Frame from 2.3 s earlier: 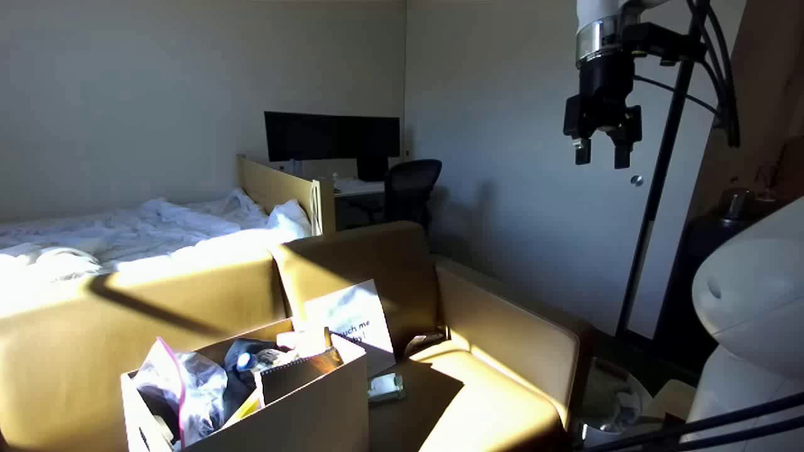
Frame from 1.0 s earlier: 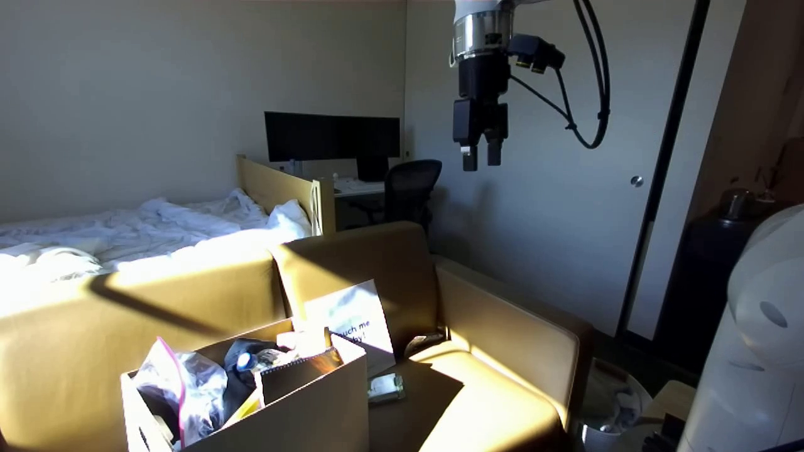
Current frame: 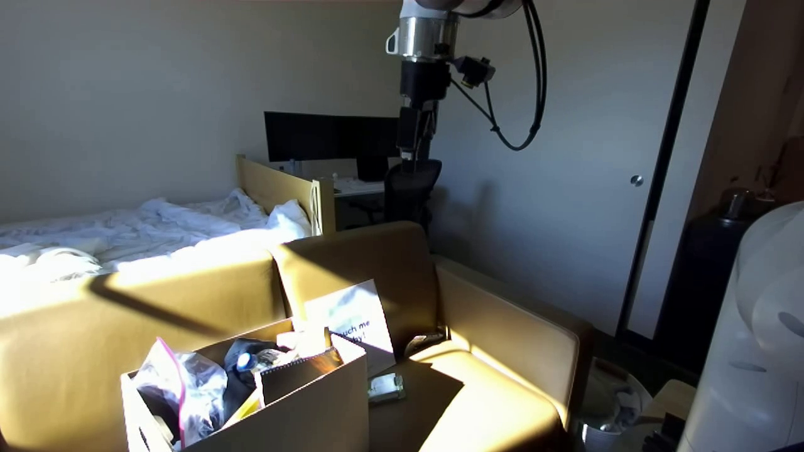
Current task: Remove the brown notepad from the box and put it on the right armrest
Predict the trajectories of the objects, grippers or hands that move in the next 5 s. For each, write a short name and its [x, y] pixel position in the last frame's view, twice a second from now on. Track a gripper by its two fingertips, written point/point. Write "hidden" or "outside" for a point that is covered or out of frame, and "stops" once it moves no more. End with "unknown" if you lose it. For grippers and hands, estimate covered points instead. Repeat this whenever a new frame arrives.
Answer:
brown spiral notepad: [300, 388] [300, 388] [300, 388] [300, 388] [300, 388] [300, 388] [299, 391] [298, 393] [300, 395] [311, 403] [313, 401]
gripper: [424, 160]/[410, 173] [351, 209]/[342, 226] [274, 265]/[271, 285] [274, 331]/[284, 349] [273, 341]/[285, 356] [276, 367]/[290, 382] [264, 323]/[272, 346] [253, 363]/[263, 384] [256, 377]/[267, 393] [277, 404]/[286, 405] [284, 403]/[286, 404]

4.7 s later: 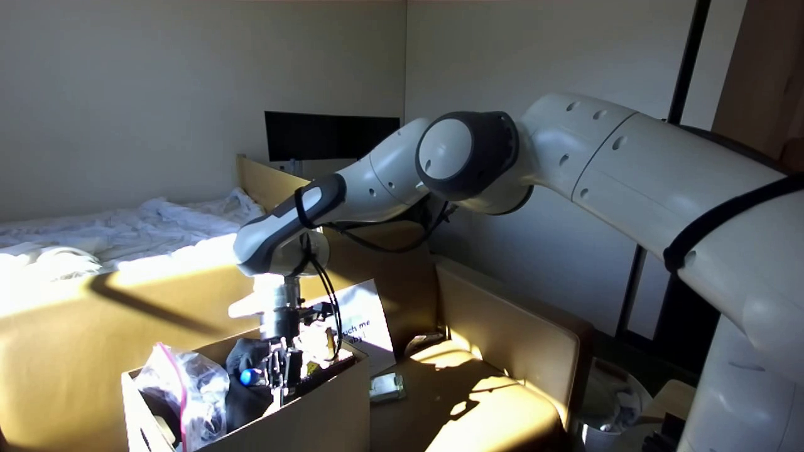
brown spiral notepad: [314, 406] [312, 397] [306, 359] [339, 302] [372, 244] [405, 199] [438, 198] [475, 185] [504, 187] [508, 203] [526, 236]
gripper: [283, 408]/[290, 408] [281, 399]/[283, 399] [269, 357]/[271, 358] [258, 262]/[257, 263] [310, 197]/[310, 199] [376, 183]/[376, 186] [393, 185]/[392, 188] [447, 170]/[447, 174] [472, 180]/[472, 183] [467, 189]/[467, 193] [486, 230]/[487, 234]

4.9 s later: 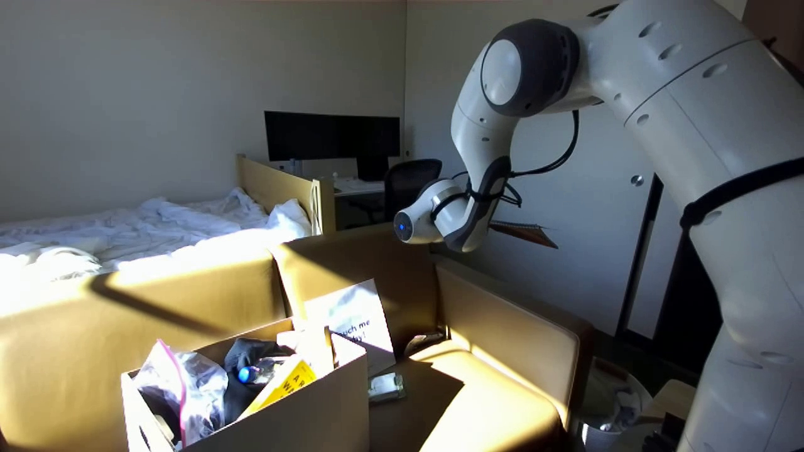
brown spiral notepad: [519, 232] [545, 247] [541, 254] [535, 263] [529, 272] [525, 276] [520, 278] [517, 289] [520, 296] stops
gripper: [479, 220]/[480, 224] [509, 239]/[510, 243] [505, 246]/[505, 250] [494, 262]/[496, 266] [497, 274]/[499, 277] [493, 269]/[494, 272] [486, 272]/[487, 275] [485, 273]/[486, 278] [484, 268]/[489, 285] [483, 261]/[490, 285] [464, 264]/[469, 288]

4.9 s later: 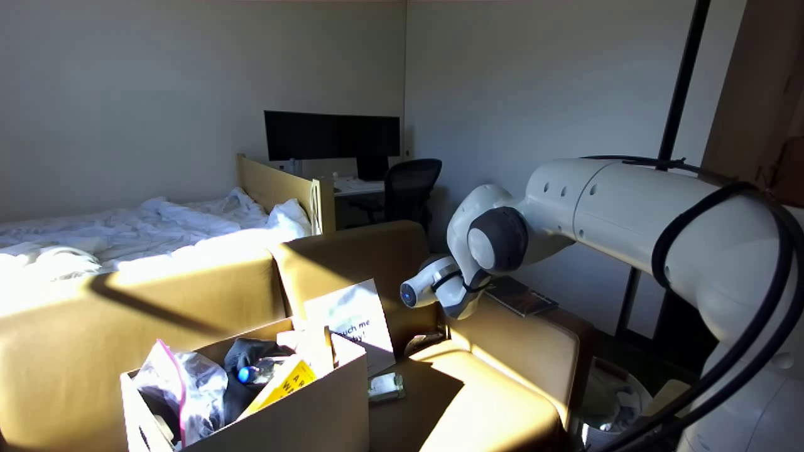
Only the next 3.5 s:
gripper: [469, 263]/[475, 286] [430, 268]/[433, 292] [416, 249]/[422, 273] [427, 244]/[436, 266] [434, 249]/[438, 273] [432, 262]/[425, 287] [422, 217]/[405, 239] [431, 240]/[409, 262]

